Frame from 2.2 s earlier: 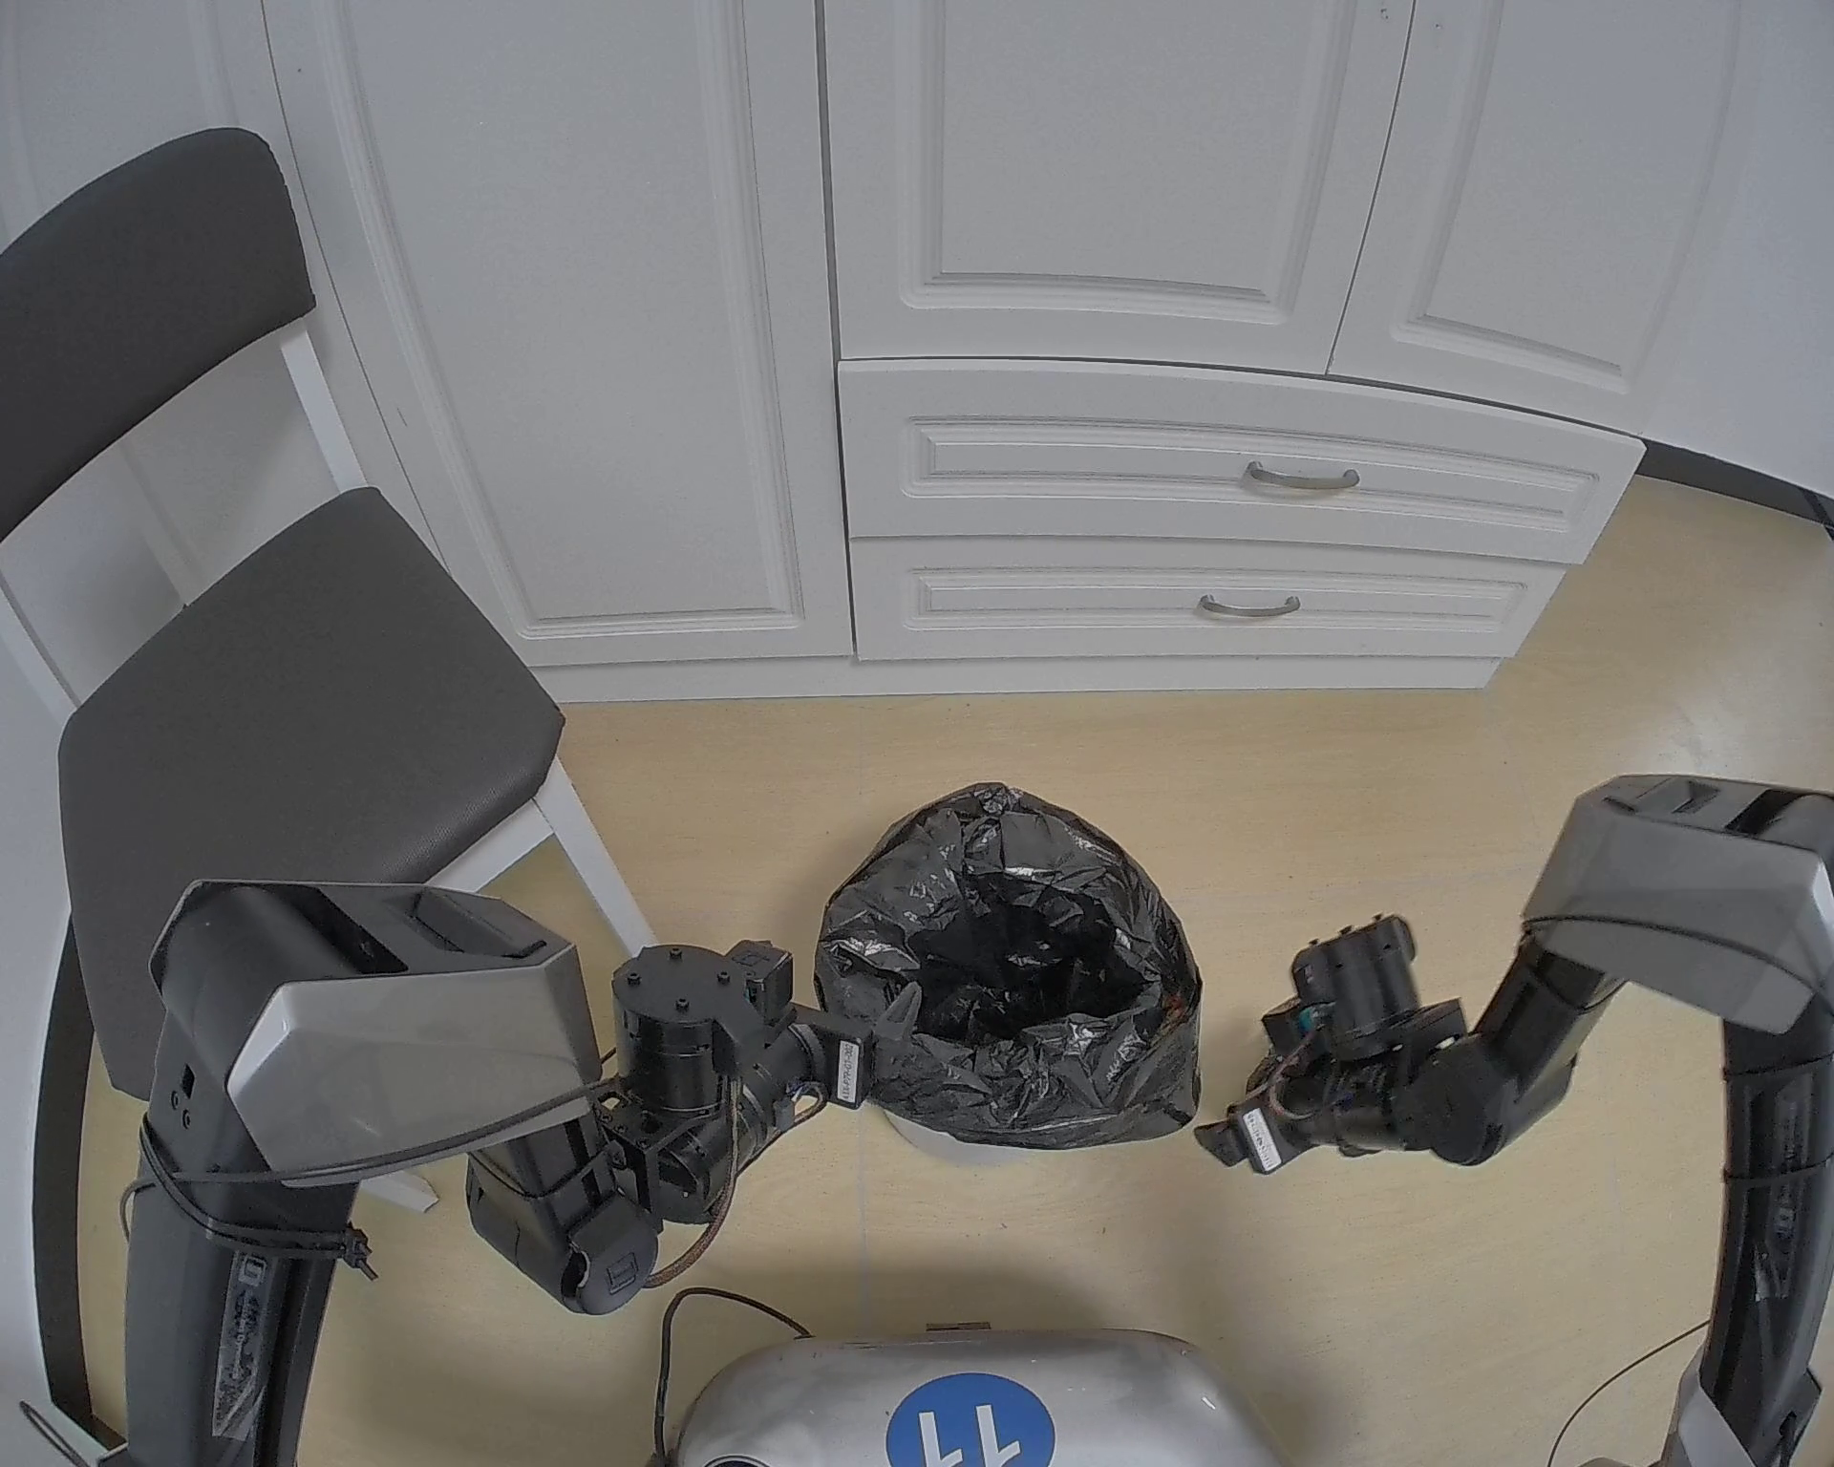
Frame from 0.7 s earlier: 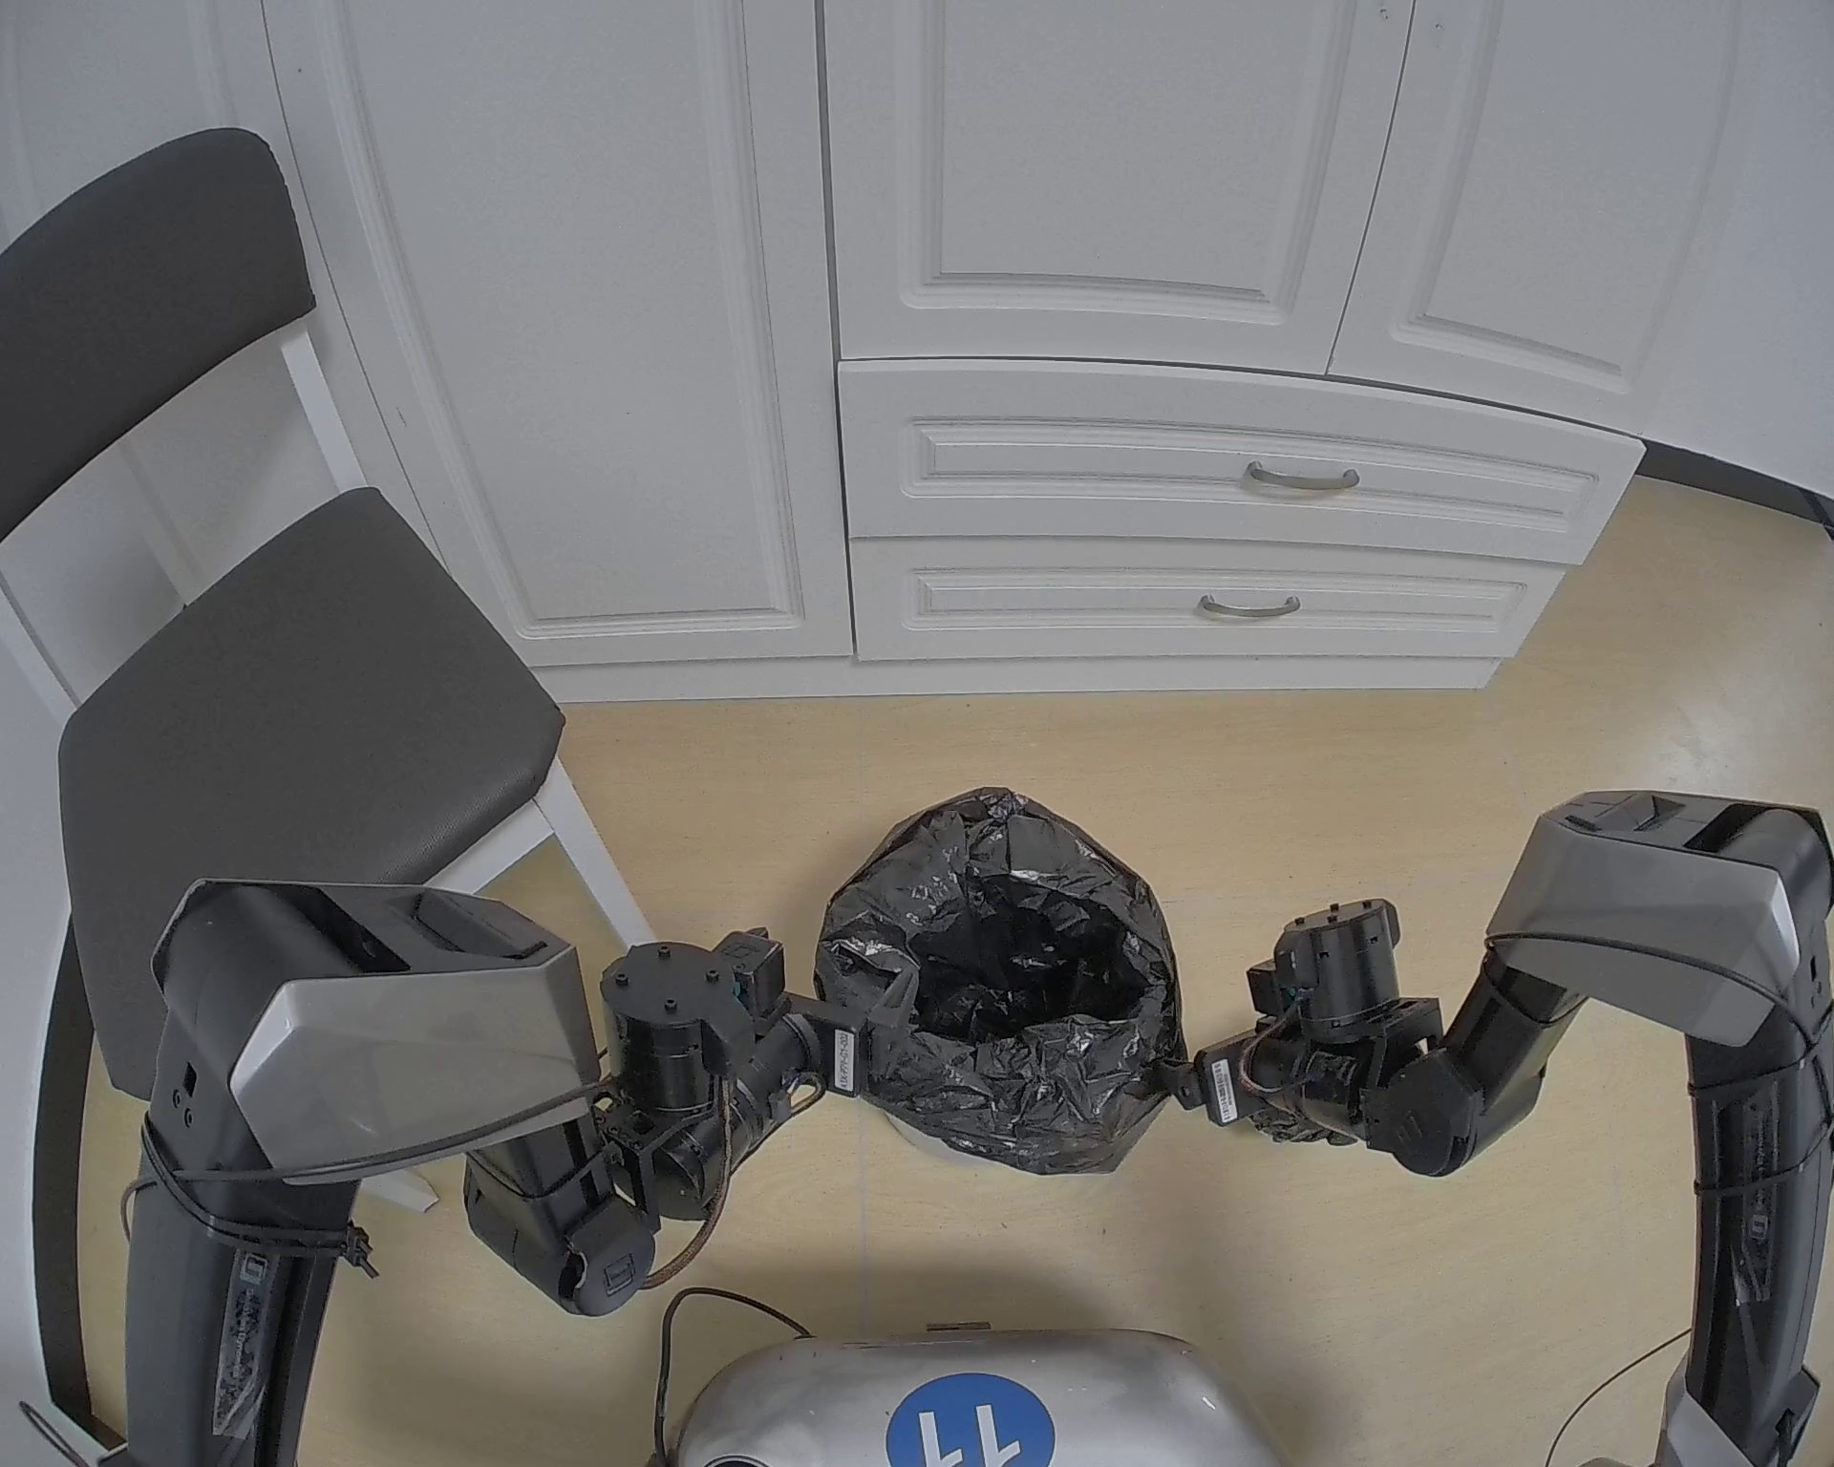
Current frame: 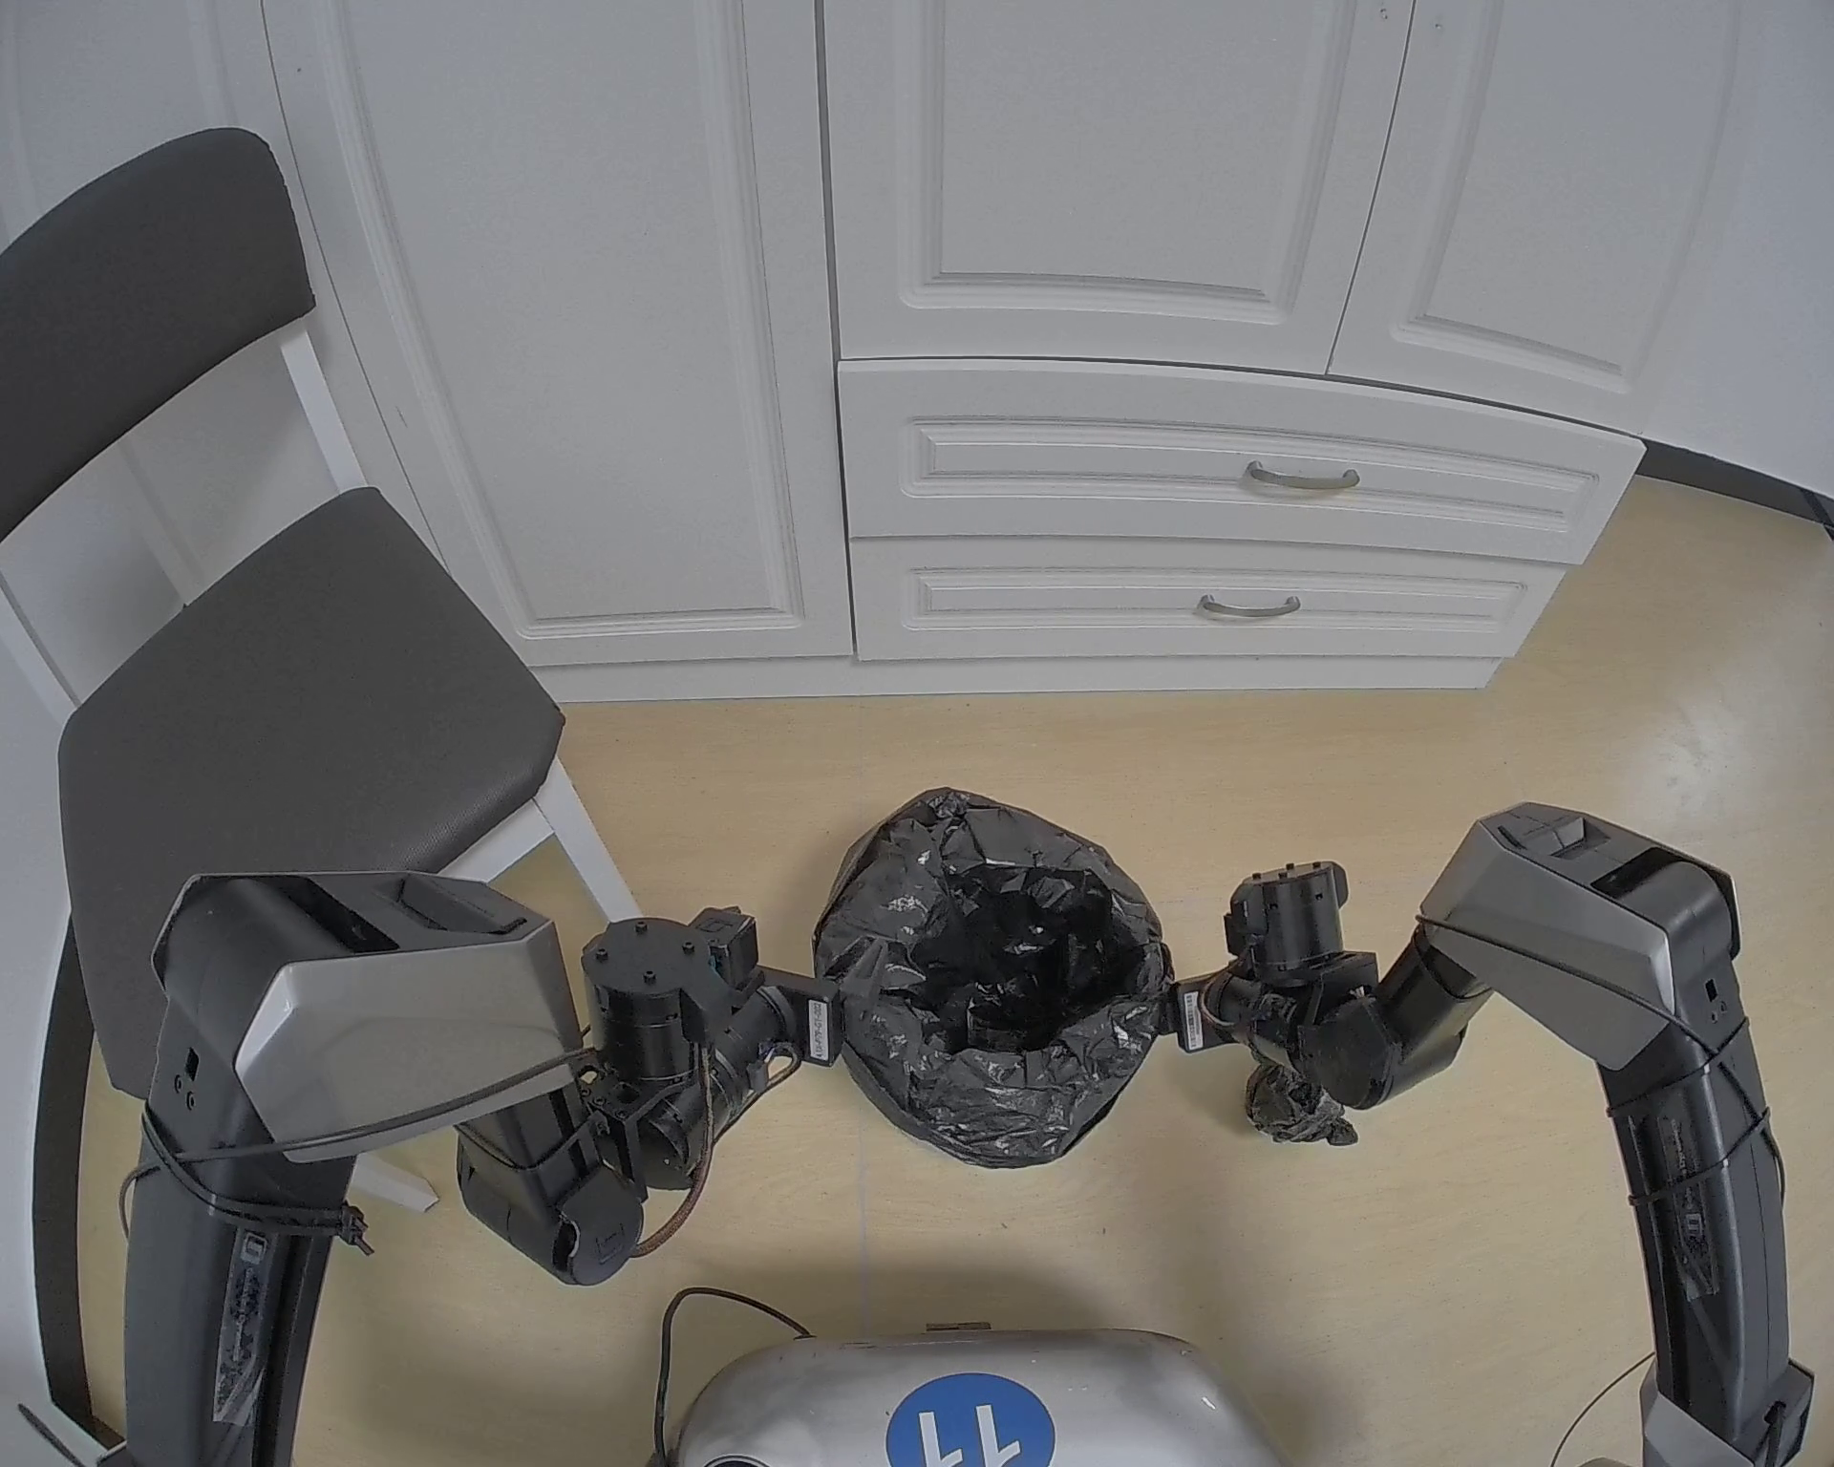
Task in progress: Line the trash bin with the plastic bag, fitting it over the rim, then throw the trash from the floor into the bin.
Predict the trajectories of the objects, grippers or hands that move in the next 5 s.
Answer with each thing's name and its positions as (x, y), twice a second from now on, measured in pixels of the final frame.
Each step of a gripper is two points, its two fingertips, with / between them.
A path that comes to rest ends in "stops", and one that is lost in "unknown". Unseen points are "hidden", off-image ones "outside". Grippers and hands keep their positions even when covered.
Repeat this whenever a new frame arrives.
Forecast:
robot's left gripper: (737, 915)/(875, 944) (757, 930)/(892, 962) (714, 833)/(844, 847) (712, 900)/(836, 916) (716, 939)/(834, 958) (723, 917)/(842, 935) (705, 888)/(830, 906) (687, 876)/(814, 893) (658, 921)/(783, 938) (679, 944)/(799, 962) (702, 940)/(816, 957)
robot's right gripper: (1155, 994)/(1261, 968) (1169, 1002)/(1275, 982) (1186, 996)/(1296, 972) (1192, 996)/(1301, 972) (1185, 1008)/(1293, 983) (1183, 1011)/(1290, 987) (1188, 1008)/(1296, 985) (1192, 1002)/(1300, 978) (1194, 1011)/(1302, 986) (1190, 1013)/(1298, 987) (1186, 1023)/(1292, 997)

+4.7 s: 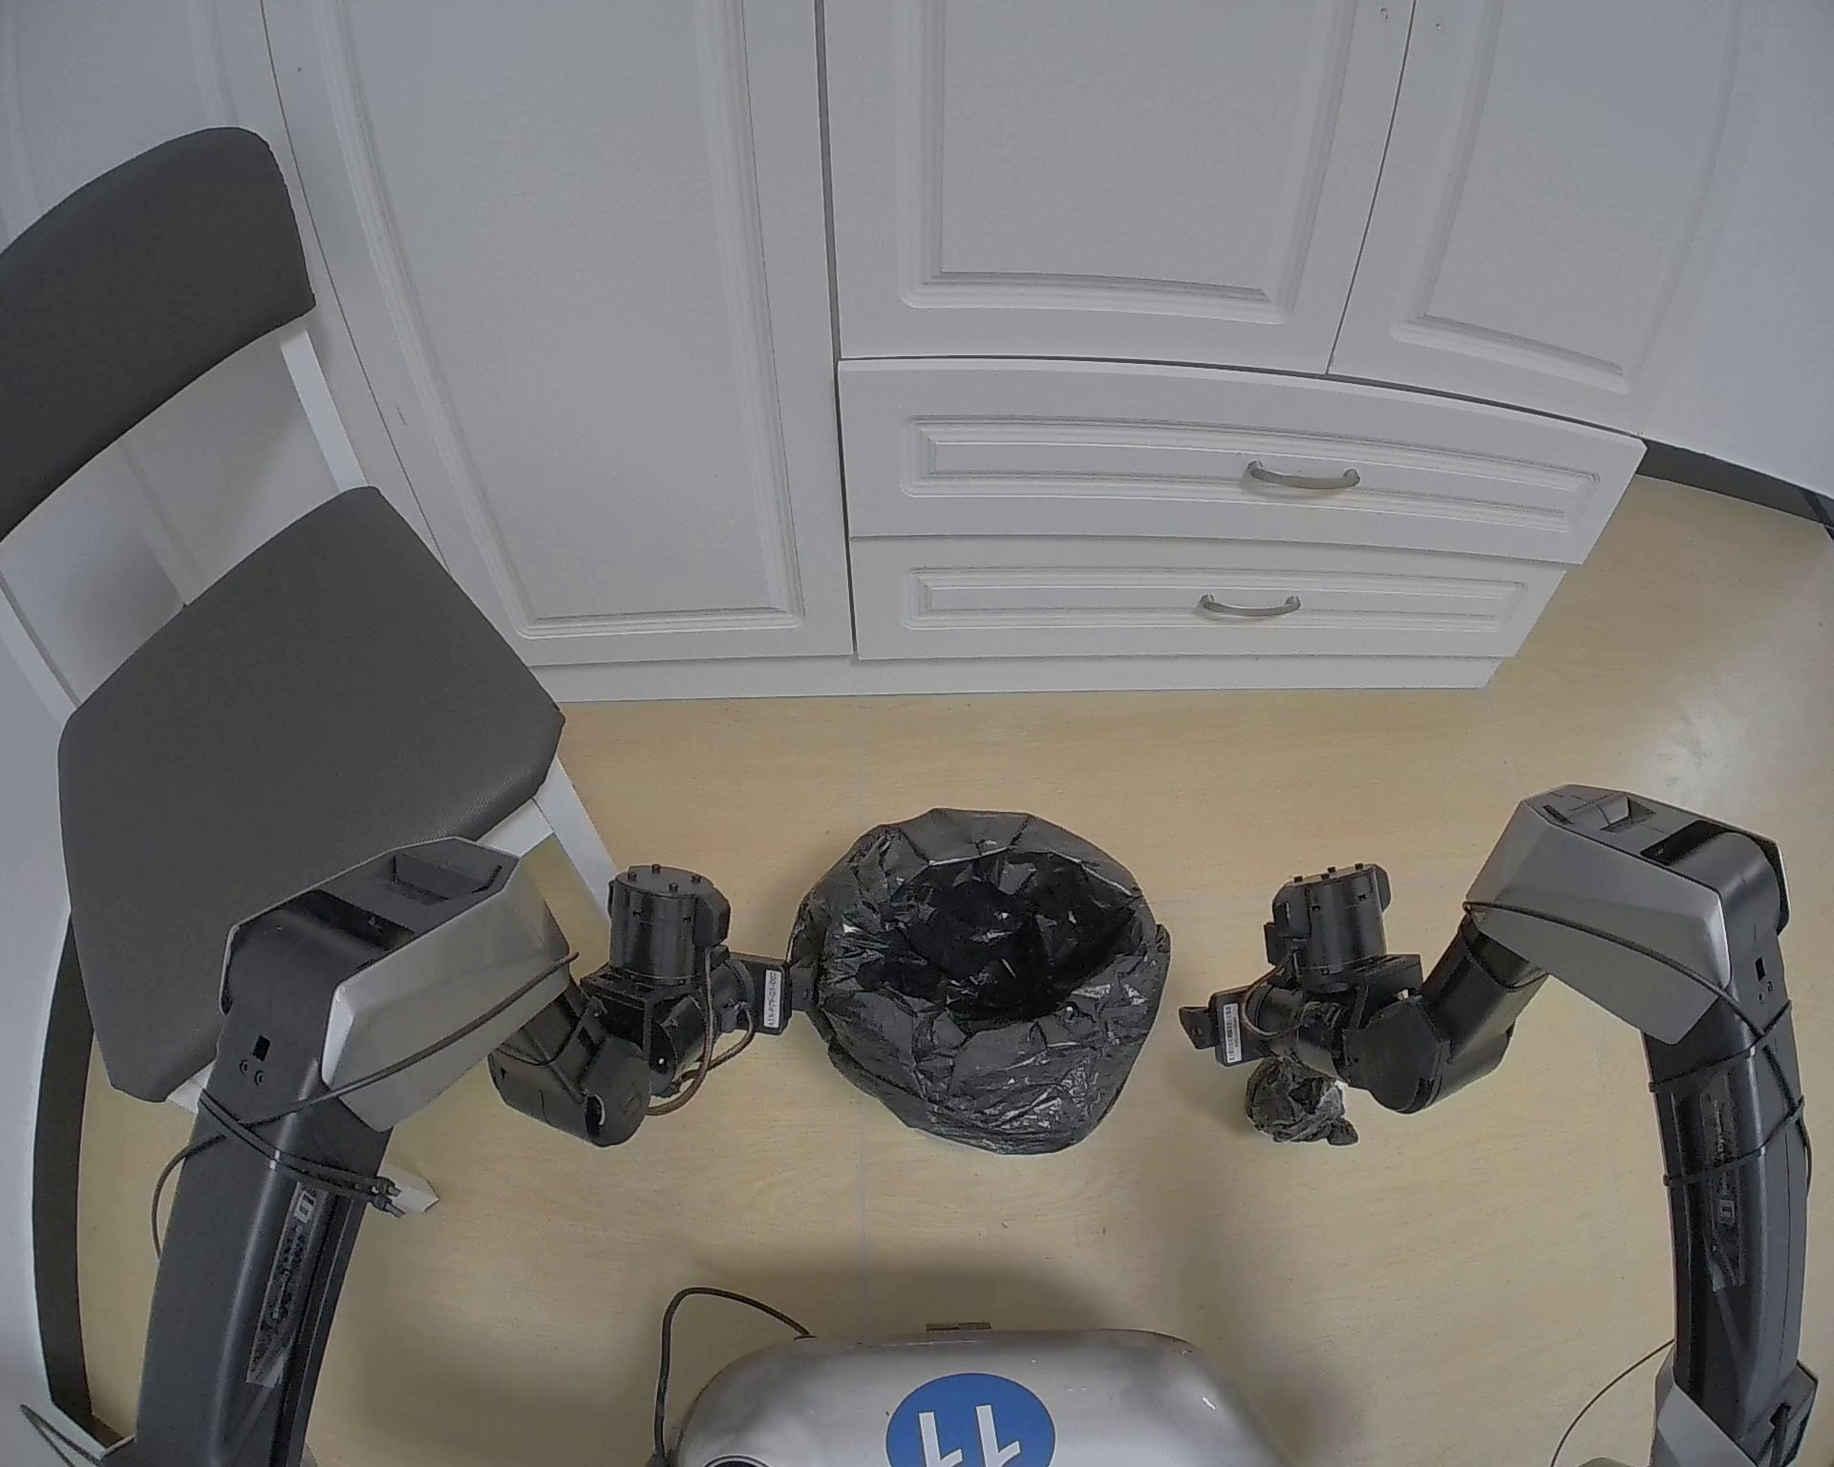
robot's left gripper: (694, 941)/(810, 960) (700, 943)/(813, 959) (687, 953)/(805, 971) (638, 996)/(765, 1017) (651, 1010)/(782, 1035) (659, 1003)/(792, 1029) (654, 998)/(789, 1025) (653, 995)/(788, 1021) stops
robot's right gripper: (1190, 1012)/(1298, 987) (1169, 1035)/(1274, 1010) (1181, 1013)/(1290, 991) (1132, 905)/(1259, 870) (1048, 976)/(1172, 928) (1097, 1079)/(1205, 983) (1107, 1074)/(1216, 976) (1093, 1016)/(1208, 942) (1152, 1062)/(1256, 970) (1151, 1085)/(1250, 994) (1163, 1075)/(1263, 988)

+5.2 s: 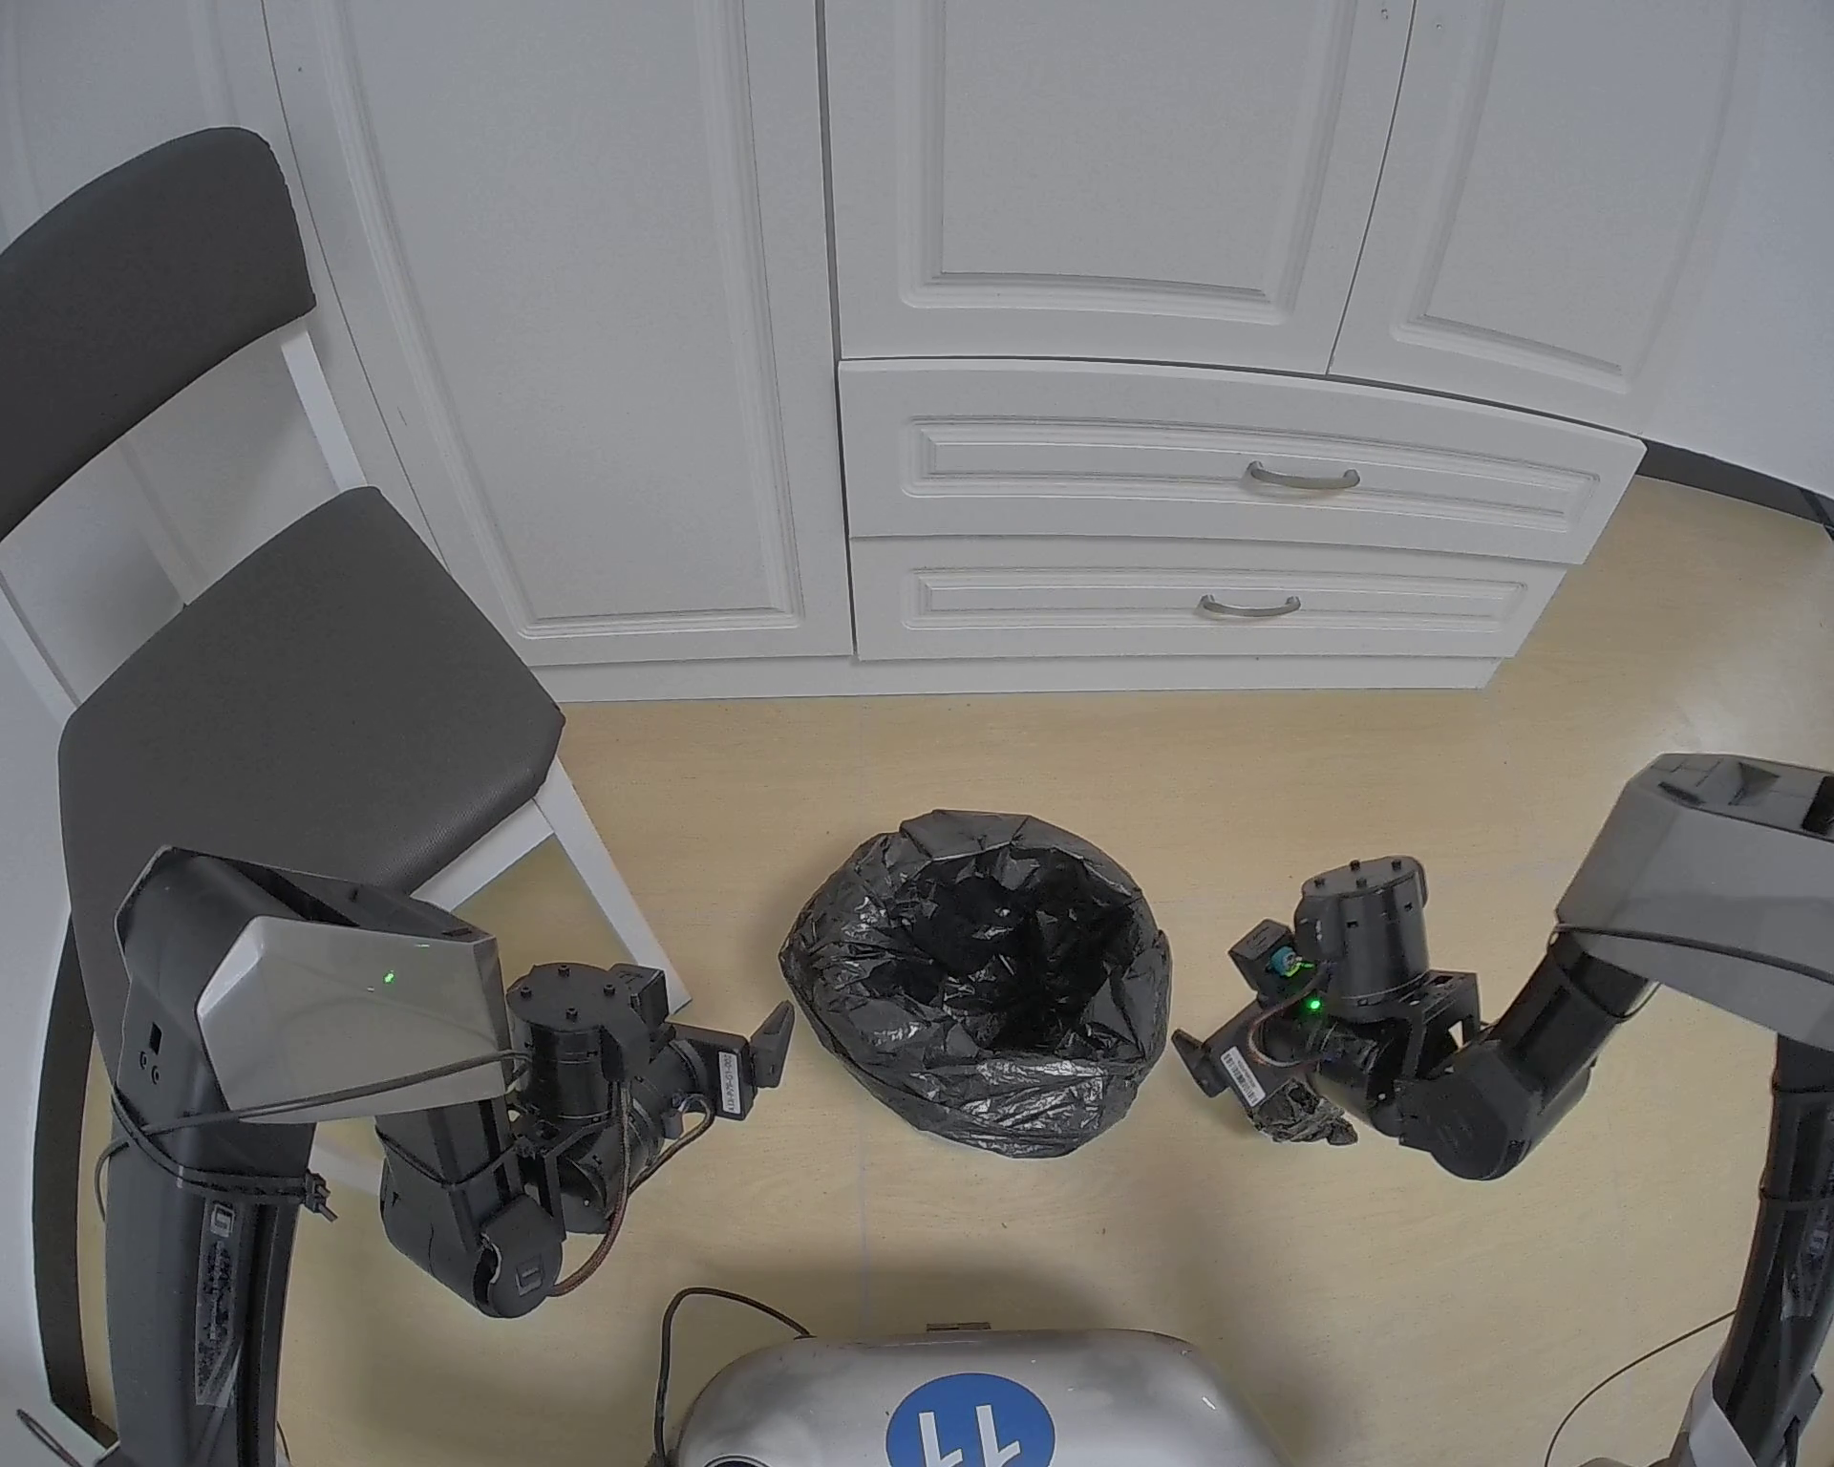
black plastic bag: (980, 980) (980, 980) (980, 980) (978, 974) (969, 940) (976, 907) (994, 902) stops
white trash bin: (986, 986) (986, 986) (986, 986) (983, 982) (975, 958) (980, 924) stops
robot's left gripper: (648, 984)/(784, 1007) (650, 979)/(788, 1000) (652, 976)/(791, 997) (653, 973)/(792, 993) (651, 963)/(790, 982) (640, 939)/(780, 950) (629, 935)/(768, 944) stops
robot's right gripper: (1186, 1032)/(1293, 941) (1145, 1046)/(1253, 953) (1142, 1074)/(1244, 987) (1122, 1063)/(1225, 991) (1140, 959)/(1252, 925) (1159, 854)/(1270, 851) (1200, 871)/(1312, 851) (1184, 966)/(1290, 888) (1092, 1040)/(1201, 982) (1083, 1036)/(1188, 992) (1069, 1010)/(1175, 972)

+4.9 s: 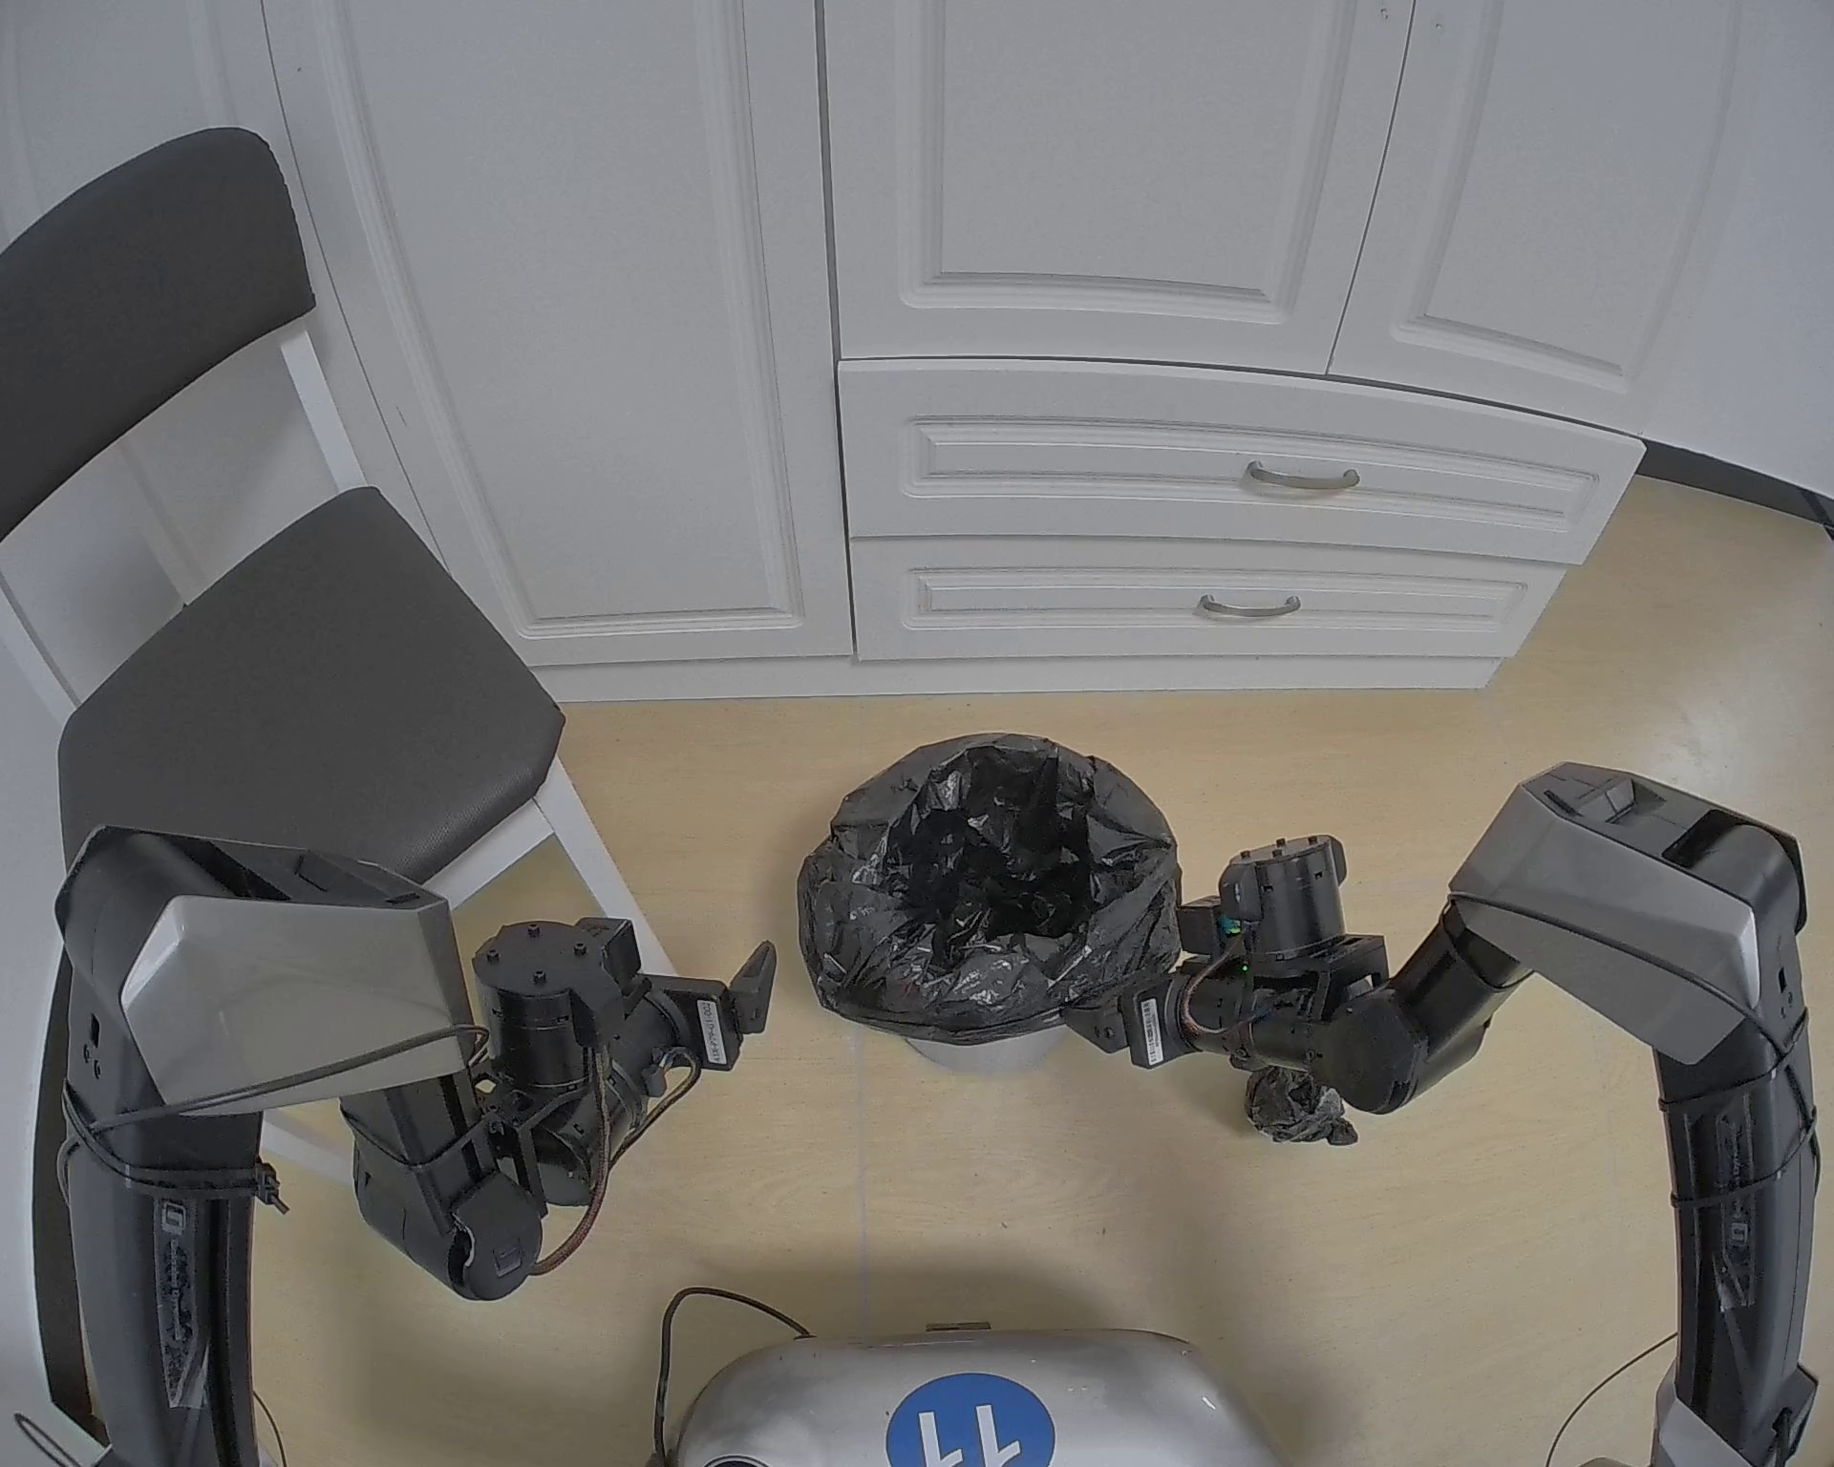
robot's right gripper: (1072, 1011)/(1178, 973) (1086, 1010)/(1160, 983) (1144, 1015)/(1149, 1013) (1205, 1026)/(1210, 1022) (1104, 1023)/(1205, 957) (1075, 1000)/(1175, 945) (1141, 999)/(1147, 996) (1184, 979)/(1193, 972) (1086, 985)/(1191, 928) (1067, 899)/(1191, 884) (1051, 891)/(1180, 891)

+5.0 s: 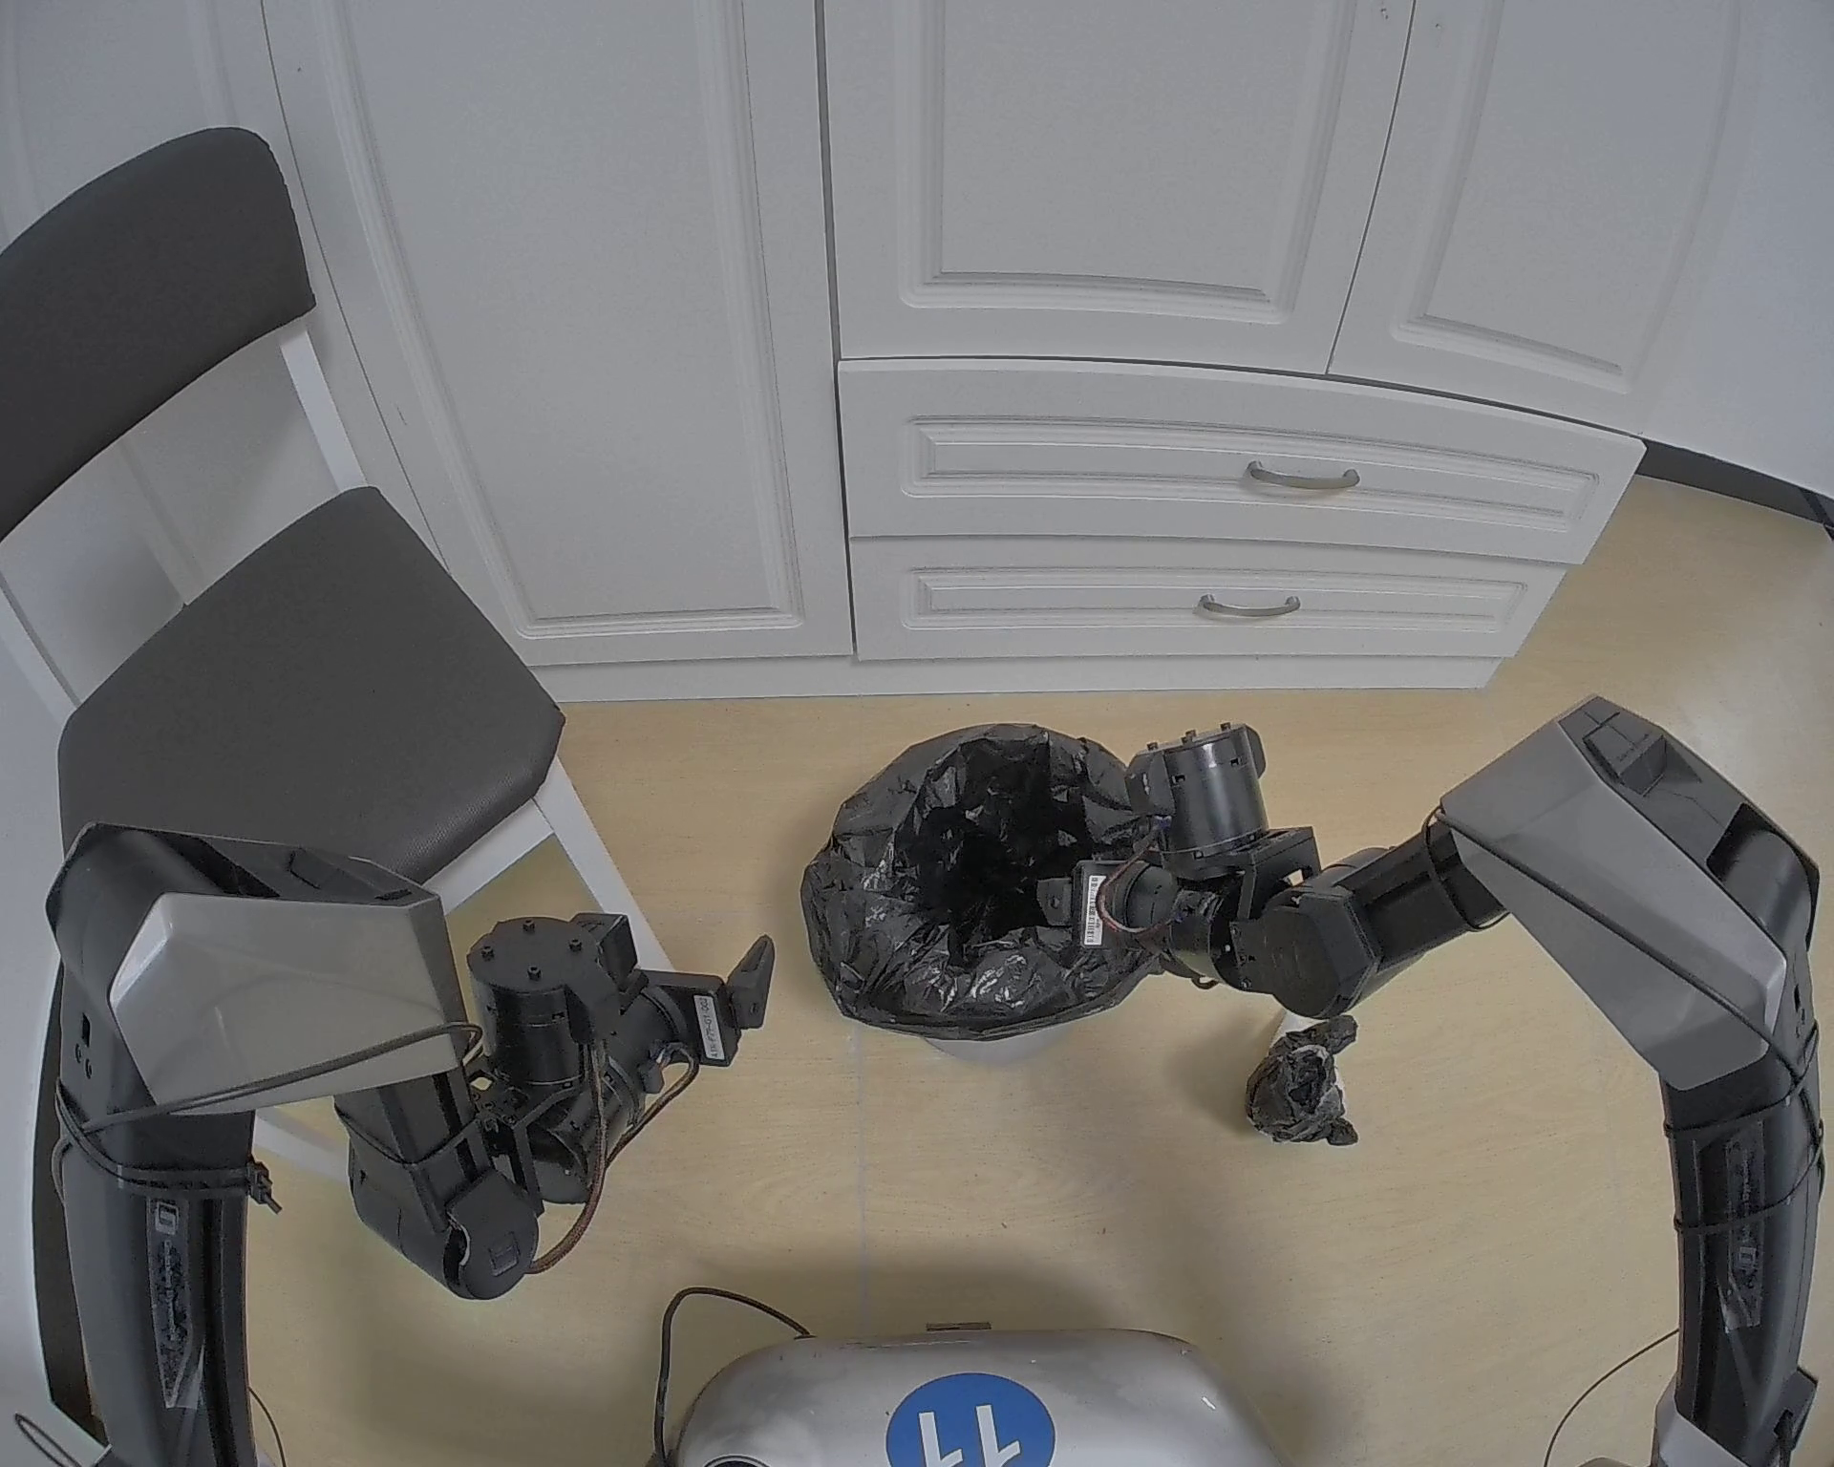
robot's right gripper: (1051, 891)/(1180, 891) (1121, 914)/(1133, 914) (1184, 951)/(1191, 949) (1095, 901)/(1188, 886) (1061, 909)/(1184, 901) (1120, 906)/(1126, 906) (1164, 972)/(1171, 969) (1191, 993)/(1198, 990) (1109, 1030)/(1211, 967) (1096, 1043)/(1197, 972) (1085, 1011)/(1185, 948)

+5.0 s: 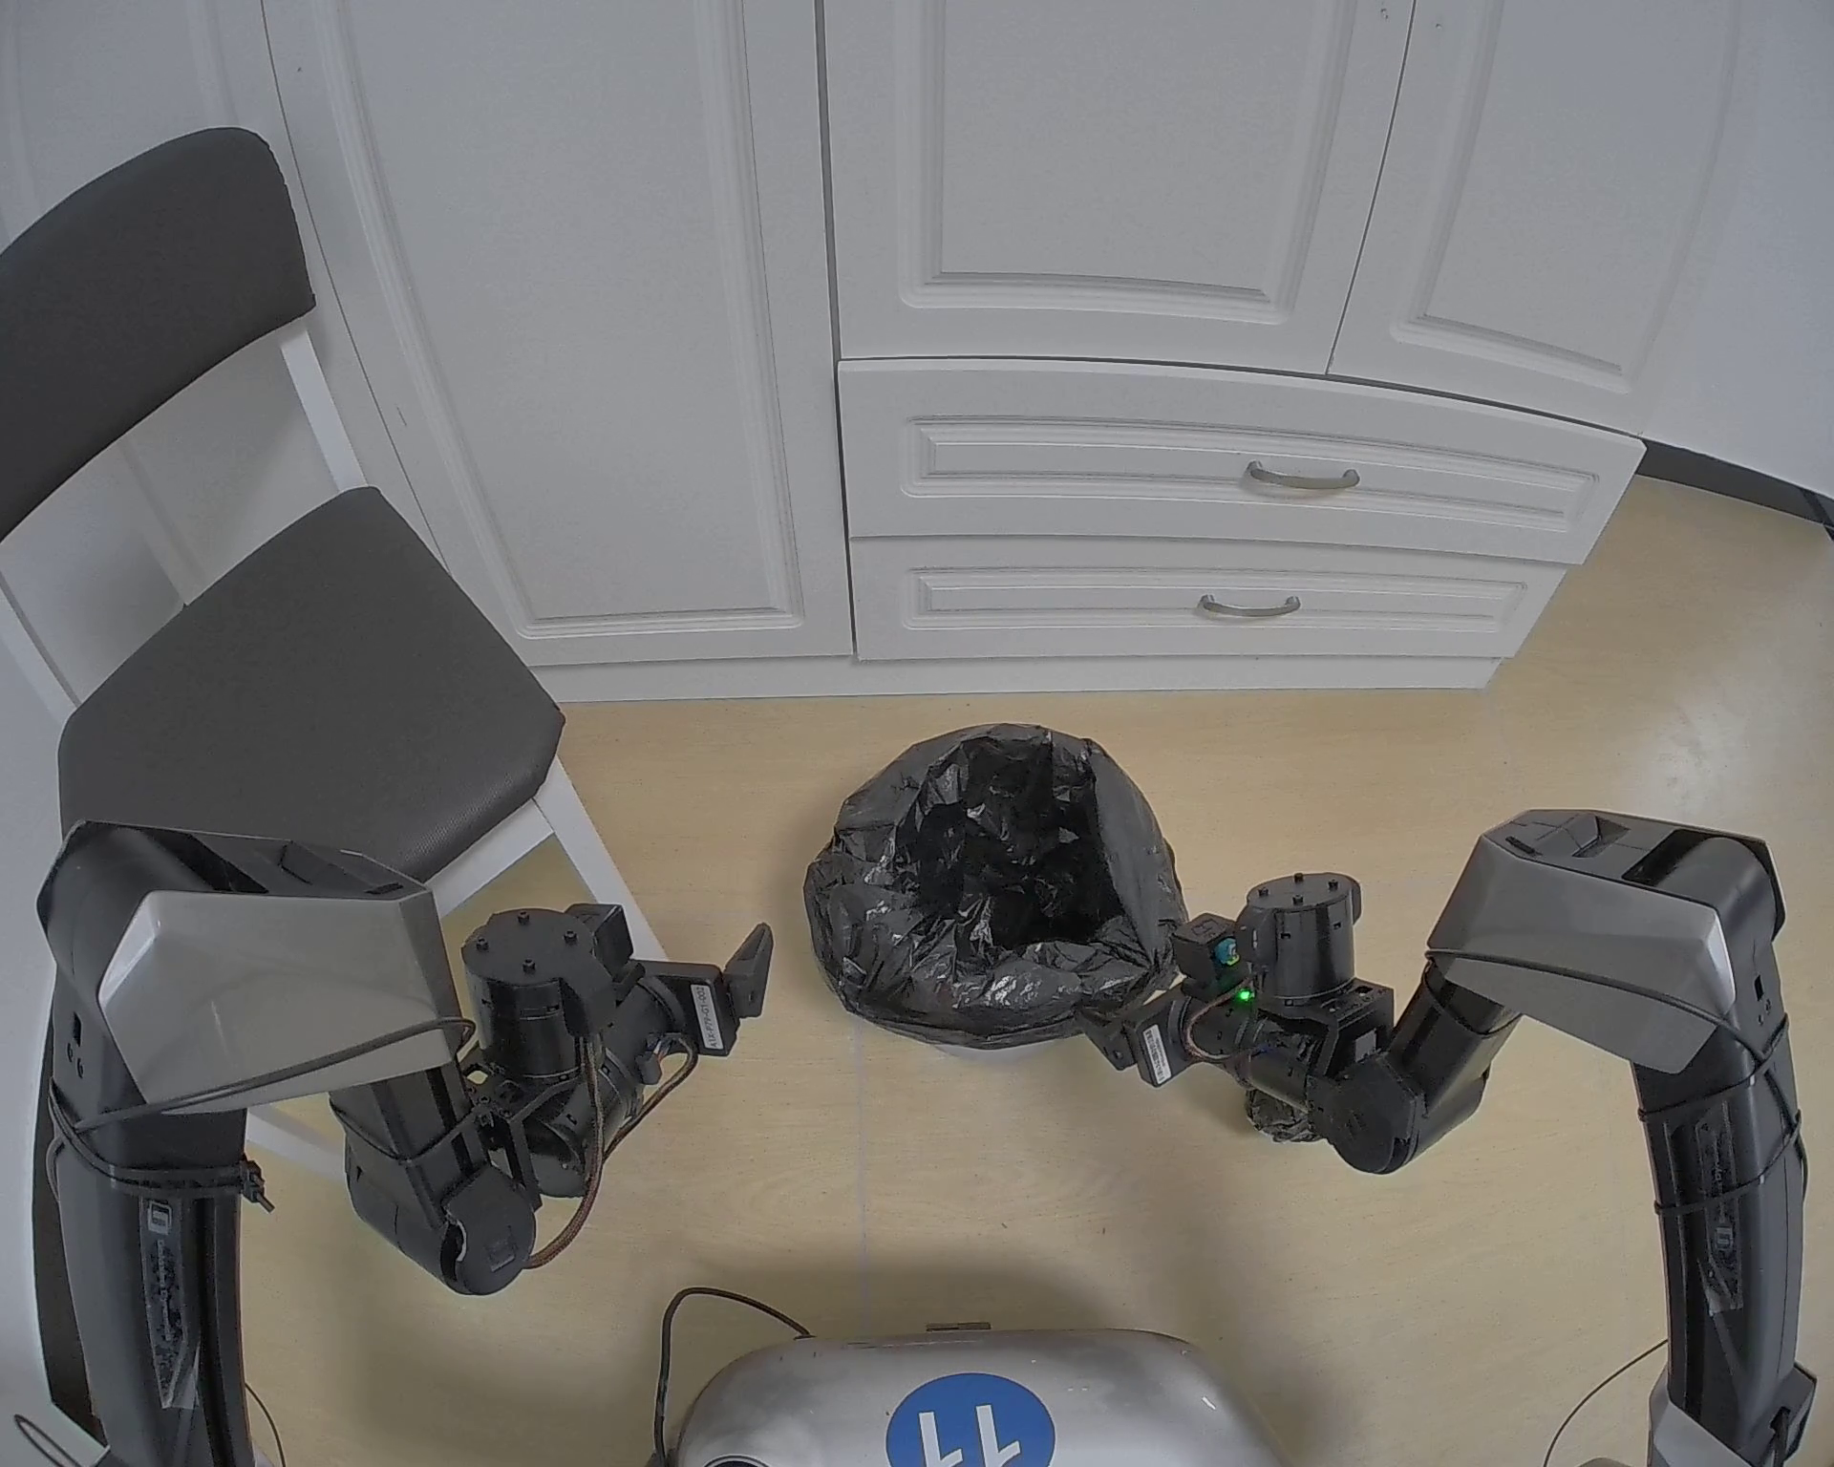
robot's right gripper: (1085, 1011)/(1185, 948) (1137, 977)/(1143, 974) (1173, 986)/(1179, 982) (1198, 1003)/(1204, 998) (1185, 1031)/(1190, 1026) (1135, 1032)/(1140, 1029) (1112, 1013)/(1222, 949) (1093, 1027)/(1199, 969) (1095, 1000)/(1201, 975) (1130, 1004)/(1237, 969) (1189, 914)/(1301, 877)

